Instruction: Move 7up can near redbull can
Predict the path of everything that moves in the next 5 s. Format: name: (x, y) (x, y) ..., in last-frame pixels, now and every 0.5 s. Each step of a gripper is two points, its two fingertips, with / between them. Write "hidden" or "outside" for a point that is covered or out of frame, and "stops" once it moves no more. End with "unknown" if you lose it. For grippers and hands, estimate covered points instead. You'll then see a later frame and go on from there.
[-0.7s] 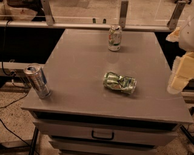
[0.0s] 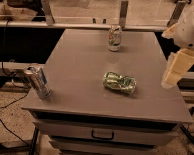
white 7up can: (115, 38) (115, 38) (115, 38) (115, 38) (115, 38) (115, 38) (115, 38) (116, 38) (107, 36) (98, 37) (96, 39)
robot gripper: (166, 85)/(163, 35) (148, 60)/(152, 20) (132, 40)/(142, 6) (117, 33)/(128, 7) (109, 34)/(121, 12) (107, 37)/(118, 19) (109, 36)/(114, 26) (110, 36)/(115, 25) (102, 35)/(106, 22) (93, 36)/(95, 21) (91, 38)/(93, 24)

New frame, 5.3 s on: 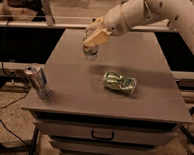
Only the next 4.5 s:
white 7up can: (90, 45) (79, 58) (76, 62) (72, 67) (65, 73) stops
robot gripper: (85, 44)/(87, 28) (73, 58)/(73, 42) (70, 62)/(70, 46) (66, 67)/(66, 51) (59, 74)/(58, 57) (59, 75)/(58, 57) (61, 80)/(58, 56) (71, 74)/(66, 41) (80, 69)/(74, 25) (97, 56)/(93, 11)

